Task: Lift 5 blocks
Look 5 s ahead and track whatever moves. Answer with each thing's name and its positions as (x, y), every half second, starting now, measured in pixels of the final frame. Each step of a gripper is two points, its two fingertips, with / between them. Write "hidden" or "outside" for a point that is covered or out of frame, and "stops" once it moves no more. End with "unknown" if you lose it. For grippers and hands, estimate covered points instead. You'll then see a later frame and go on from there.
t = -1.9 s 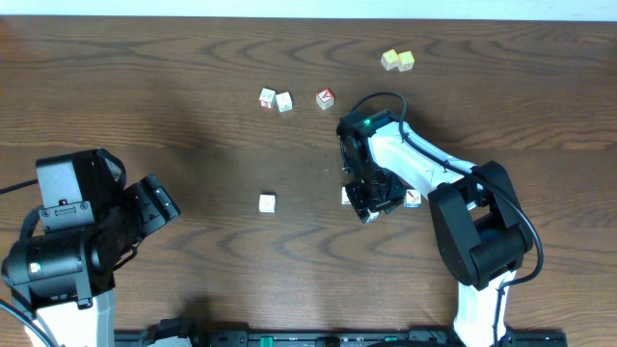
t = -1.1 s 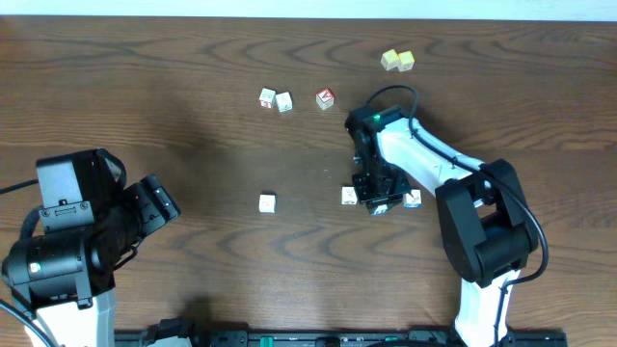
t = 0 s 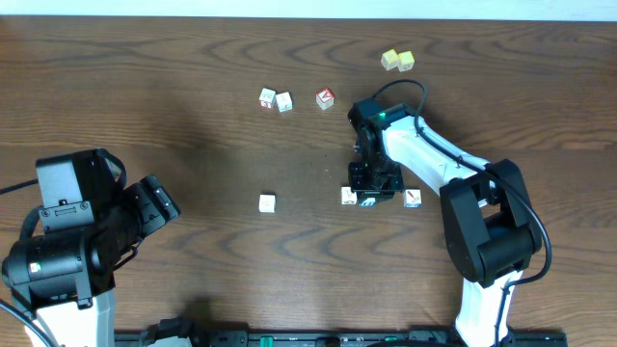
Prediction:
plain white block: hidden hidden hidden (376, 173) (376, 173) (380, 178) (385, 186) (389, 191) stops
robot's right gripper: (360, 201)/(371, 201) (359, 201)/(373, 200) (362, 191)/(380, 191) (370, 168)/(392, 168) (368, 166)/(390, 167) (372, 169)/(386, 169) (382, 186)/(393, 186) (384, 188)/(395, 188) (380, 191)/(398, 191) (379, 190)/(399, 190) (367, 176)/(378, 176)

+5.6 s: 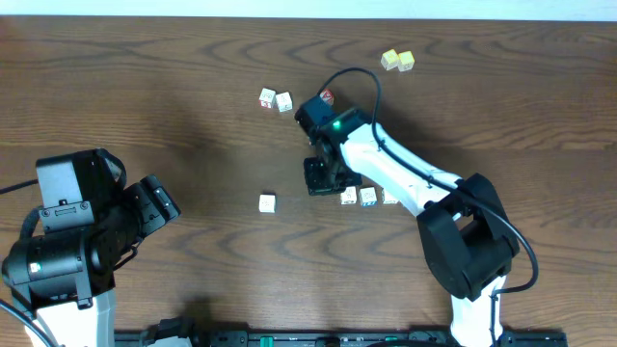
robot's right gripper: (325, 190)/(325, 190) (338, 191)/(338, 191) (343, 191)/(343, 191) (345, 190)/(345, 190) (347, 184)/(347, 184) (427, 173)/(427, 173) (447, 191)/(447, 191) (427, 194)/(427, 194) (423, 196)/(423, 196) (419, 210)/(419, 210) (417, 206)/(417, 206)

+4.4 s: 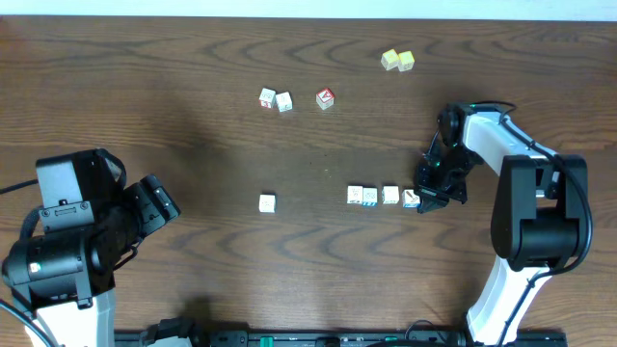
white and blue hammer block: (411, 198) (410, 198) (408, 197) (407, 196) (403, 196) (398, 196) stops
robot's left gripper: (121, 224)/(164, 195) (121, 224)/(164, 195) (121, 224)/(164, 195) (121, 224)/(164, 195) (121, 224)/(164, 195) (121, 224)/(164, 195) (121, 224)/(164, 195) (121, 224)/(164, 195) (121, 224)/(164, 195) (120, 220)/(163, 192) (142, 213)/(177, 181)
robot's right gripper: (420, 211)/(420, 211) (418, 207)/(418, 207) (416, 203)/(416, 203) (416, 198)/(416, 198) (410, 194)/(410, 194) (407, 194)/(407, 194) (402, 195)/(402, 195) (418, 197)/(418, 197) (449, 165)/(469, 174) (464, 159)/(514, 184) (463, 158)/(513, 184)

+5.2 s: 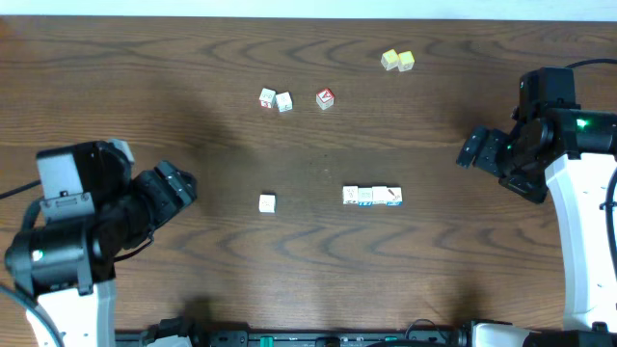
white picture block: (267, 203) (267, 203) hidden hidden (267, 203) (270, 204) (284, 204) hidden hidden hidden hidden
robot's left gripper: (158, 210)/(192, 180) (204, 216)/(227, 199) (247, 204)/(278, 199) (254, 204)/(285, 203) (260, 203)/(276, 201) (262, 203)/(276, 202) (278, 203)/(291, 201) (314, 190)/(326, 188) (322, 189)/(335, 187) stops

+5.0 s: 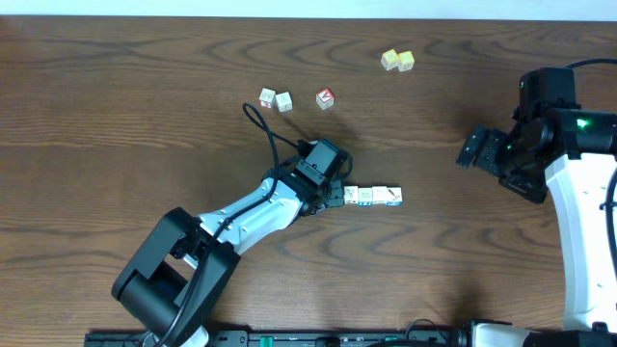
robot's left gripper: (322, 192)/(335, 190) (323, 192)/(336, 190) (320, 197)/(340, 194) (323, 189)/(343, 187) (297, 186)/(298, 186) (306, 188)/(308, 187) (314, 191)/(315, 191) (318, 192)/(319, 191) (323, 191)/(324, 191) (325, 191)/(326, 190) (320, 201)/(321, 201)

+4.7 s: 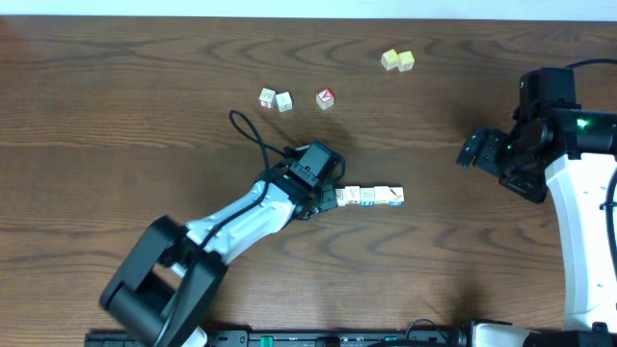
robot's left gripper: (318, 198)/(320, 197) (337, 215)/(338, 215) (339, 214)/(341, 214) (337, 210)/(339, 210) (337, 208)/(339, 208) (336, 207)/(339, 206) (338, 206)/(340, 205) (338, 210)/(340, 210) (306, 200)/(313, 199) (240, 204)/(276, 189) (246, 206)/(283, 192)

